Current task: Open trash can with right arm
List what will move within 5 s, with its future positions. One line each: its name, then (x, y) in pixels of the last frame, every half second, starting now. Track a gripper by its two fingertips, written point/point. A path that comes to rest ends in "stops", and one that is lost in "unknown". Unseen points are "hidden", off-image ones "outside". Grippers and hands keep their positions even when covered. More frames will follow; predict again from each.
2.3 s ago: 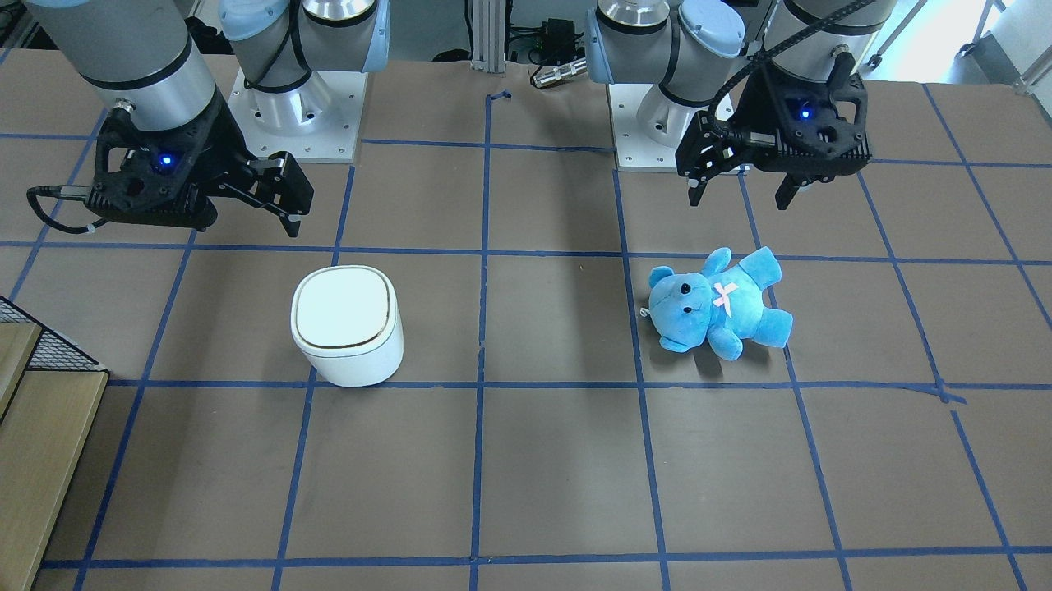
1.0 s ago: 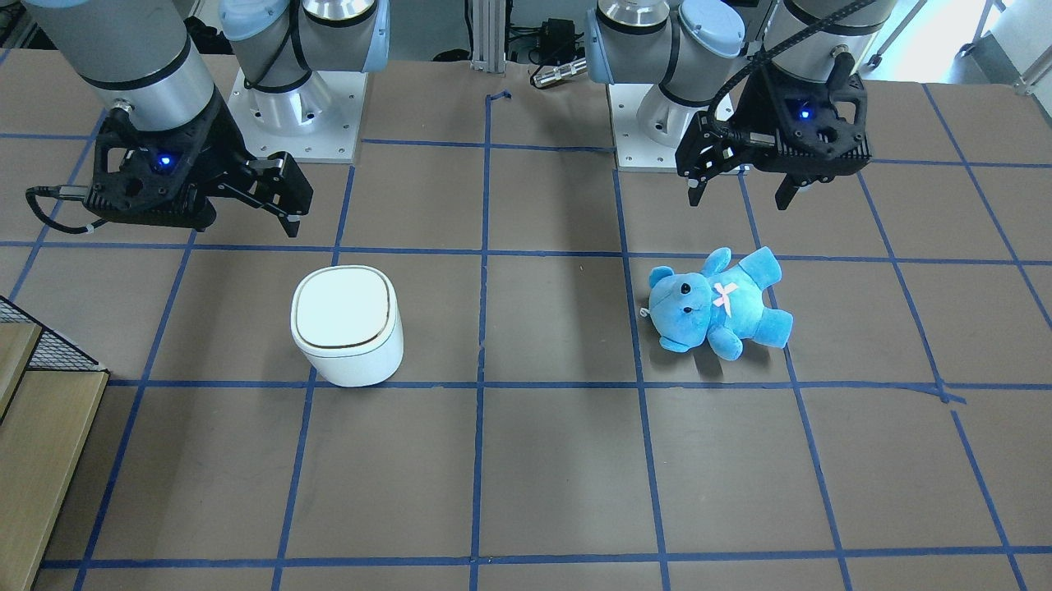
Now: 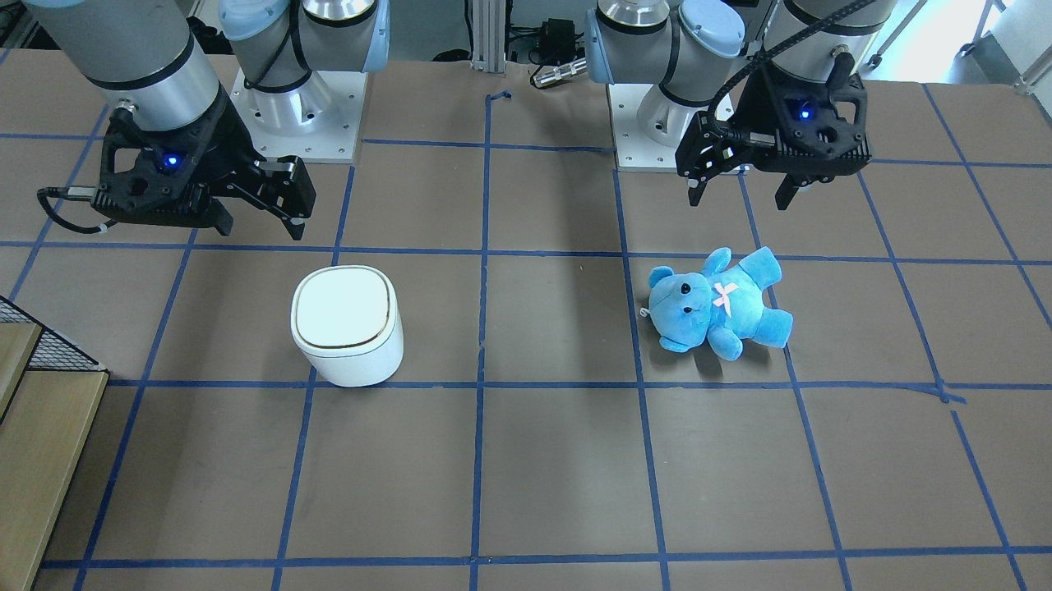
robot's right gripper: (301, 230)/(229, 226) (303, 234)/(296, 233) (329, 253)/(328, 253) (316, 275)/(316, 275) (312, 292)/(311, 292) (320, 308)/(319, 307) (322, 307)/(322, 307) (324, 306)/(324, 306) (326, 307)/(326, 307) stops

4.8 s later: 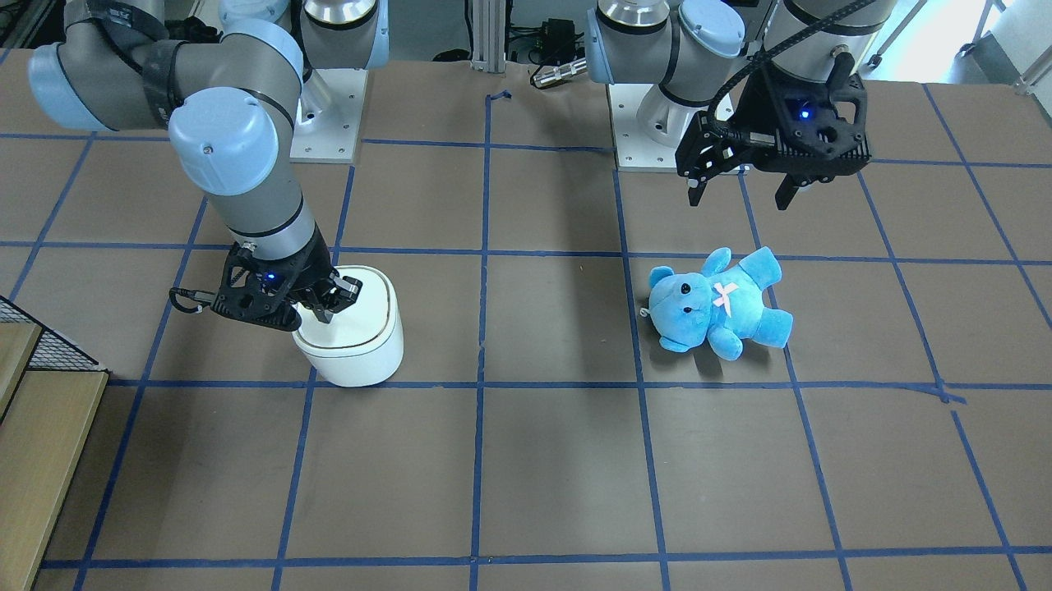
robot's right gripper: (328, 313)/(328, 313) (328, 315)/(327, 315) (321, 315)/(321, 315) (303, 284)/(303, 284) (287, 244)/(285, 244) (286, 238)/(249, 231) (302, 238)/(215, 231) (324, 225)/(241, 224) (331, 212)/(250, 210) (324, 207)/(243, 202) (322, 207)/(240, 202)

